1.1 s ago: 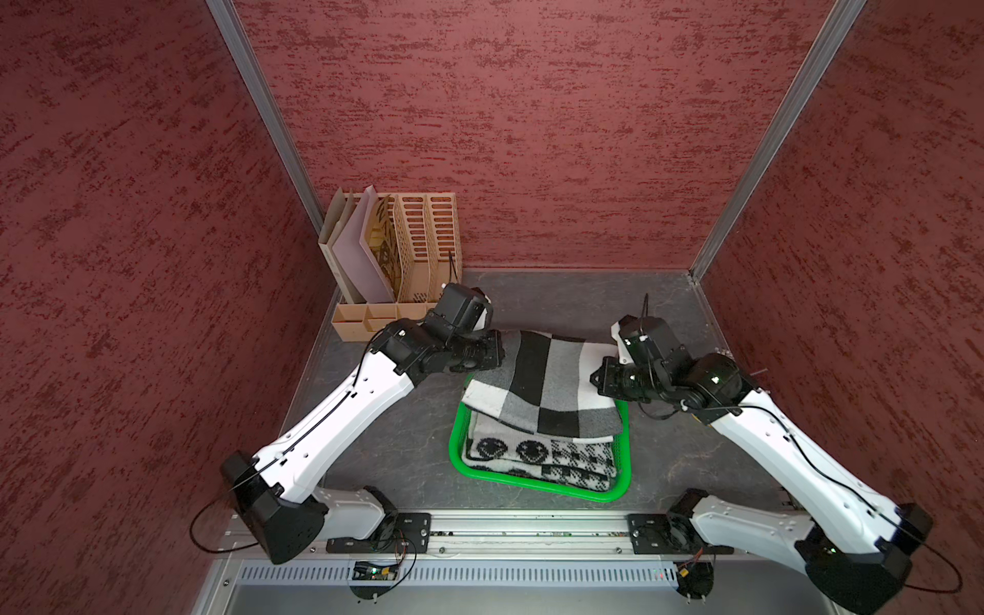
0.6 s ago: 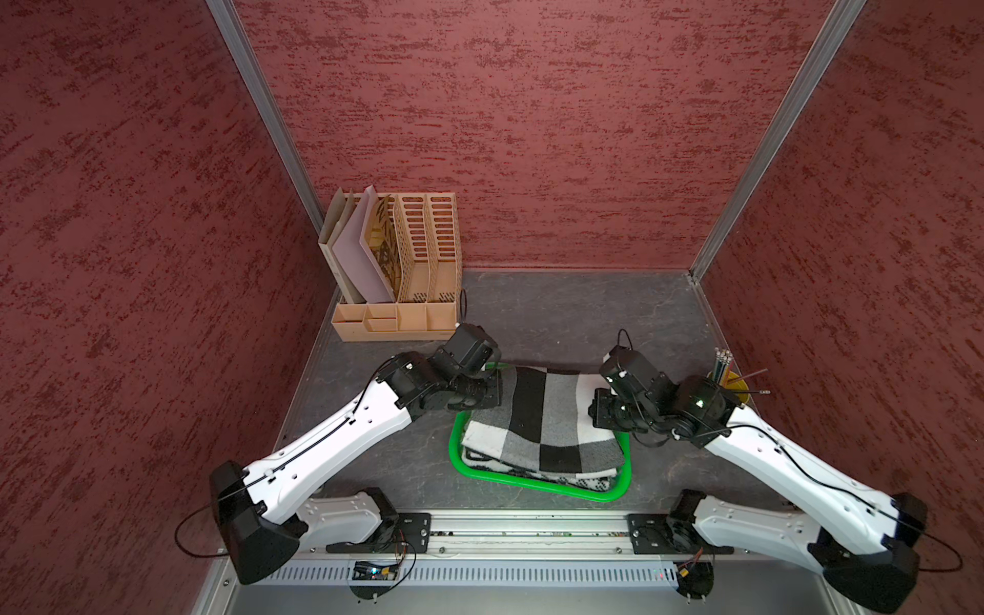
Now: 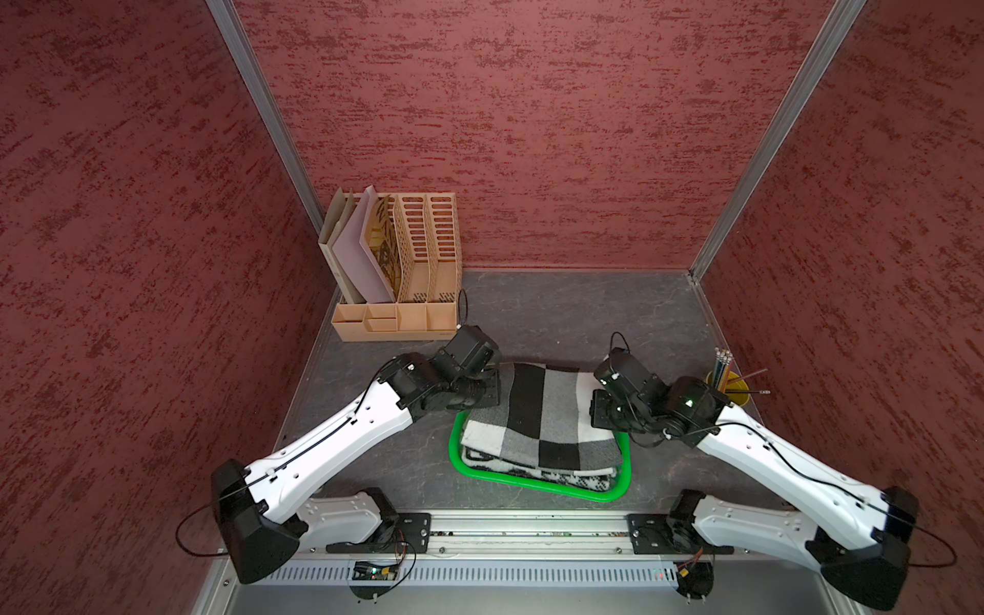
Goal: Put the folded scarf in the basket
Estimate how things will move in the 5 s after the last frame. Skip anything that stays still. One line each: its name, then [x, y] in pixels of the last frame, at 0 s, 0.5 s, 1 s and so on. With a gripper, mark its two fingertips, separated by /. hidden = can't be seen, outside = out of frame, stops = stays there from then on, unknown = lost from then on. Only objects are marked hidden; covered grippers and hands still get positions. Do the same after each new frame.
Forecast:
robot's left gripper: [493, 392]/[495, 392] [487, 411]/[489, 411] [486, 411]/[488, 411] [479, 410]/[487, 410] [477, 416]/[484, 416] [468, 414]/[478, 414] [448, 377]/[477, 371] [404, 351]/[443, 336] [377, 363]/[413, 350] [374, 355]/[411, 348] [381, 350]/[417, 346]
robot's right gripper: [593, 411]/[596, 411] [594, 424]/[597, 425] [593, 424]/[597, 425] [604, 431]/[620, 434] [603, 434]/[615, 436] [603, 434]/[615, 436] [601, 402]/[628, 408] [617, 341]/[663, 346] [638, 339]/[679, 348] [631, 350]/[670, 355] [629, 350]/[667, 353]

